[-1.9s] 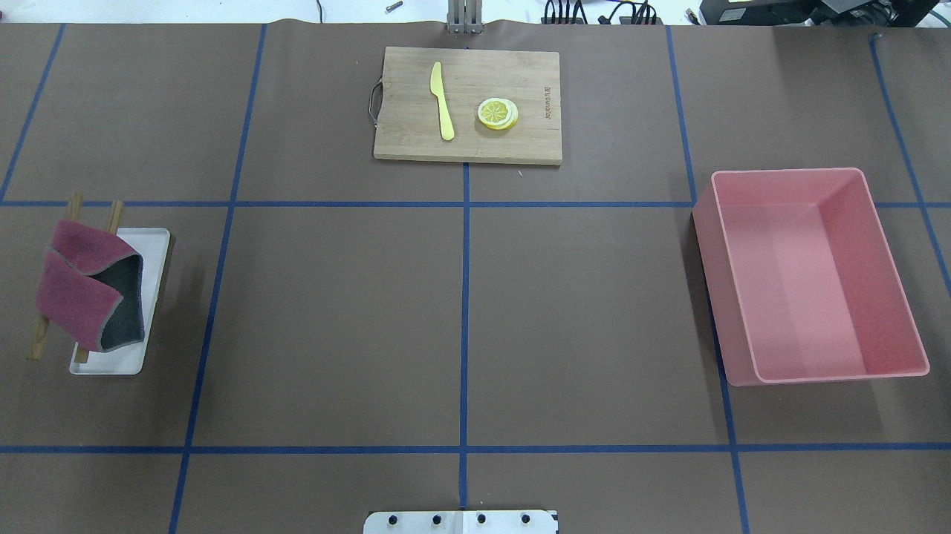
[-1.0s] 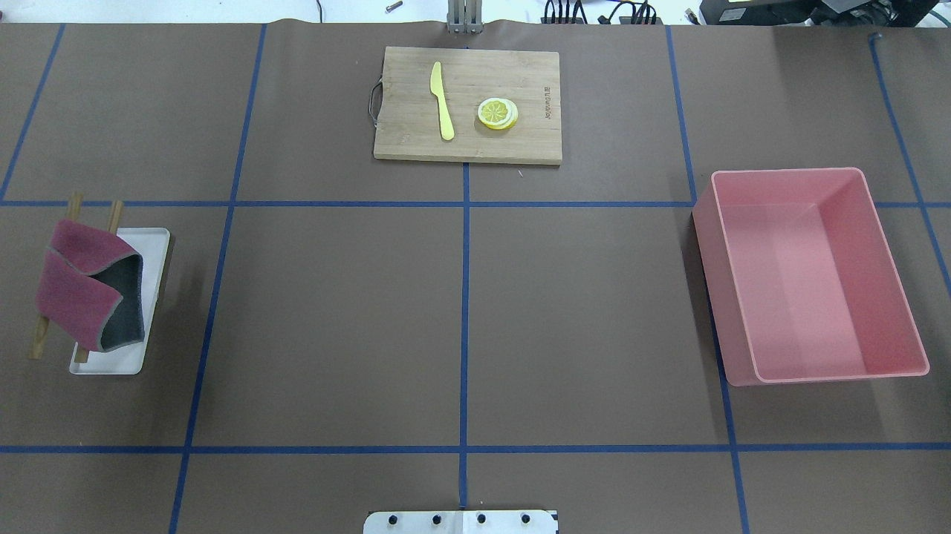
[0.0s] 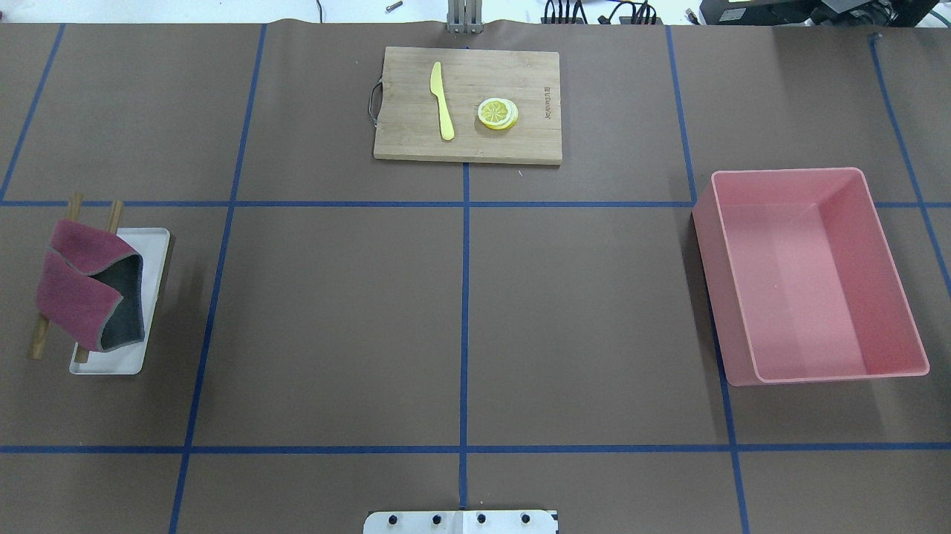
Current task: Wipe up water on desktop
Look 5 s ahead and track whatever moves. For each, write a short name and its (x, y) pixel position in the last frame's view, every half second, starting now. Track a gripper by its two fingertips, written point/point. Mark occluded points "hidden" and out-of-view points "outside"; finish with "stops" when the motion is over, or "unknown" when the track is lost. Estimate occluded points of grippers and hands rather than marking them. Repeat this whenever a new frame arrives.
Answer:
pink and grey cloth: (91, 285) (91, 285) (91, 285) (91, 285) (91, 285) (91, 285) (88, 282) (58, 253) (37, 180) (112, 118) (213, 120)
robot's left gripper: outside outside outside outside/(41, 215) (34, 251)/(70, 236) (52, 252)/(66, 247) (56, 250)/(57, 250) (9, 214)/(11, 213) (0, 142)/(1, 141) (68, 67)/(69, 66) (220, 61)/(221, 59)
robot's right gripper: outside outside outside outside outside outside outside outside outside (919, 132)/outside (850, 124)/(890, 97)

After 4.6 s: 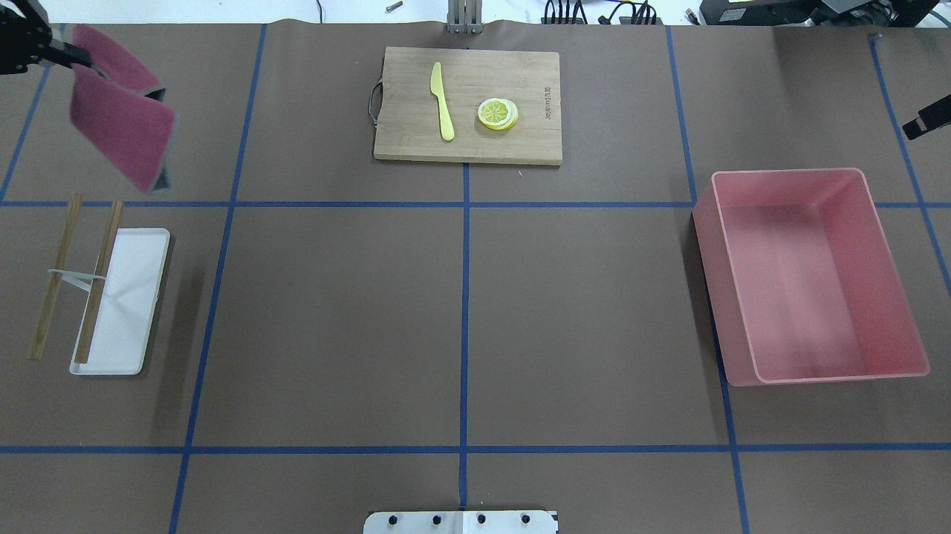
pink and grey cloth: (122, 110) (227, 122) (331, 134) (409, 155) (479, 179) (532, 199) (536, 204) (530, 203) stops
robot's left gripper: (87, 64)/(88, 62) (236, 61)/(237, 59) (304, 85)/(306, 84) (378, 106)/(379, 104) (458, 134)/(460, 132) (505, 151)/(506, 149) (519, 156)/(520, 154) (522, 163)/(524, 161) stops
robot's right gripper: (909, 131)/outside (842, 120)/(880, 93) (741, 102)/(774, 64) (644, 134)/(673, 91) (604, 149)/(634, 102) (562, 179)/(593, 128) (544, 203)/(574, 150) (533, 202)/(561, 150) (532, 199)/(558, 151) (541, 187)/(550, 168) (552, 180)/(552, 179)

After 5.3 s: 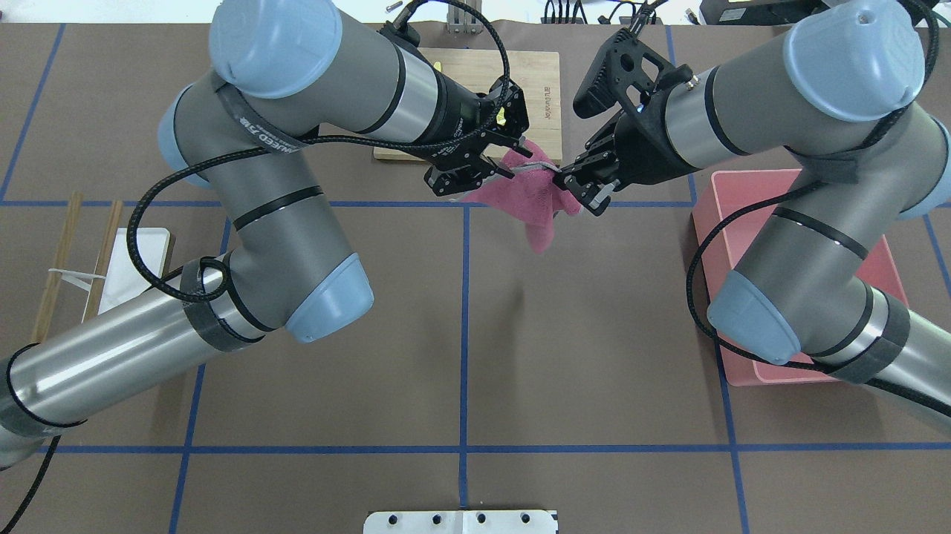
pink and grey cloth: (529, 194) (556, 184) (603, 172) (639, 174) (636, 218) (618, 253) (596, 286) (555, 342) (521, 414) (536, 380) (575, 314)
robot's left gripper: (511, 167)/(524, 151) (452, 165)/(494, 113) (373, 152)/(421, 108) (276, 115)/(336, 86) (192, 101)/(258, 77) (155, 83)/(220, 57) (126, 103)/(192, 84) (104, 122)/(172, 108) (99, 130)/(167, 117) (101, 134)/(168, 121) (103, 138)/(169, 126)
robot's right gripper: (557, 183)/(558, 181) (581, 174)/(582, 173) (654, 139)/(654, 138) (669, 157)/(670, 156) (657, 202)/(657, 202) (636, 252)/(636, 251) (609, 300)/(609, 299) (569, 358)/(570, 357) (540, 431)/(541, 430) (555, 363)/(556, 362) (606, 275)/(606, 274)

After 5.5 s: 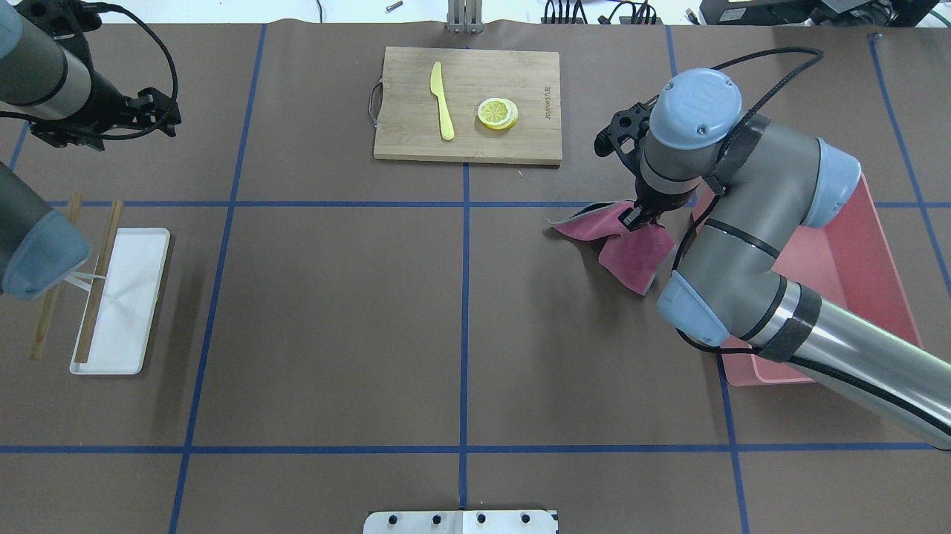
pink and grey cloth: (621, 240) (606, 247) (587, 272) (539, 350) (545, 347) (576, 306) (613, 265) (642, 204) (656, 144) (733, 135) (798, 170)
robot's left gripper: (102, 141)/(167, 129) (49, 144)/(118, 137) outside outside outside outside outside outside outside outside outside
robot's right gripper: (648, 219)/(649, 218) (619, 234)/(620, 233) (572, 294)/(573, 293) (529, 387)/(529, 386) (551, 354)/(552, 353) (615, 277)/(616, 276) (652, 234)/(653, 233) (664, 187)/(665, 186) (682, 123)/(683, 123) (760, 101)/(761, 100) (874, 166)/(875, 166)

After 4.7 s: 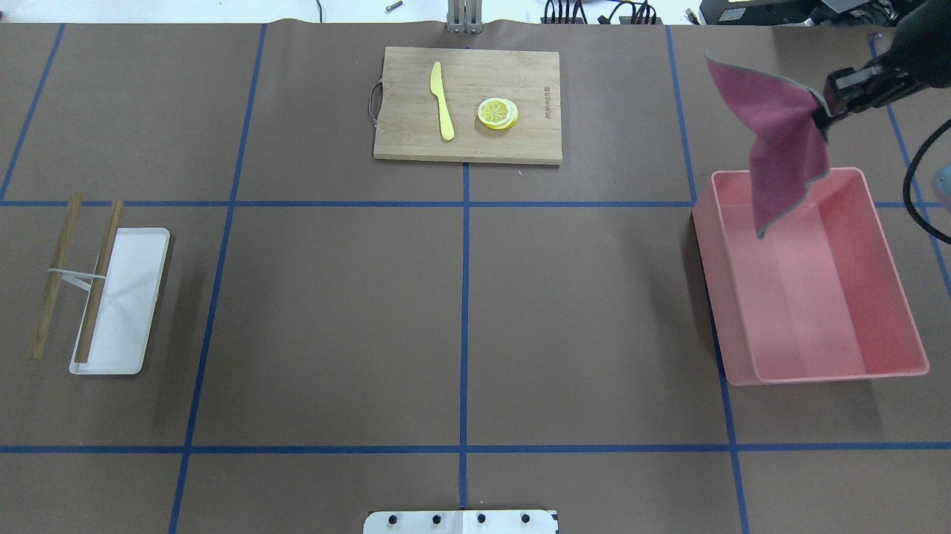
pink and grey cloth: (777, 138) (812, 192) (792, 239) (767, 260) stops
robot's right gripper: (818, 123)/(819, 123) (884, 179)/(885, 179) (870, 194)/(908, 192) (874, 199)/(943, 198) (944, 181)/outside outside outside outside stops

